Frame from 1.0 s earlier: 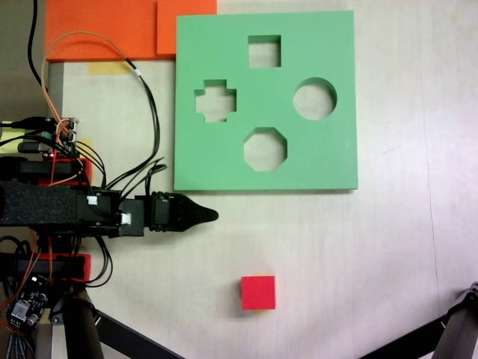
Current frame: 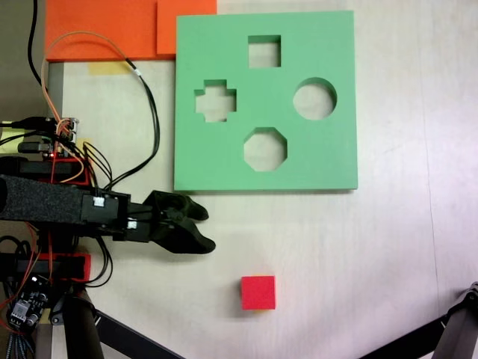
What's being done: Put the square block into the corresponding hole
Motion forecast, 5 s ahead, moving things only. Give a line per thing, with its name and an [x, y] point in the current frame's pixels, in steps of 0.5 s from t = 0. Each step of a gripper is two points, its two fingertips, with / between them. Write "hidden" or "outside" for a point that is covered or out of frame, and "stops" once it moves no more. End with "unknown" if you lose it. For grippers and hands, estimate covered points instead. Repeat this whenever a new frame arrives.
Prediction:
red square block: [258, 292] [258, 292] [258, 292] [258, 292] [258, 292] [258, 292] [260, 281] [225, 251] [234, 139] [247, 72] [257, 48]
gripper: [218, 245]/[210, 224] [206, 244]/[205, 218] [217, 250]/[214, 222] [238, 289]/[236, 240] [251, 313]/[250, 264] [259, 320]/[258, 271] [257, 304]/[259, 272] [217, 274]/[218, 246] [225, 164]/[222, 134] [251, 81]/[251, 52] [256, 69]/[258, 42]

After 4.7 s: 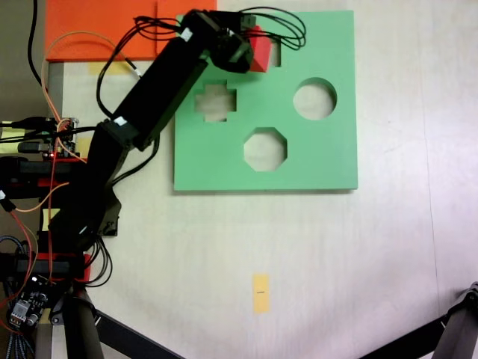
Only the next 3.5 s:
red square block: [253, 49] [259, 47] [264, 45] stops
gripper: [250, 73]/[253, 45] [259, 68]/[259, 41] [264, 70]/[262, 43] [271, 81]/[268, 37] [265, 89]/[242, 40] [290, 193]/[262, 186] [225, 207]/[208, 208] [215, 210]/[197, 211]

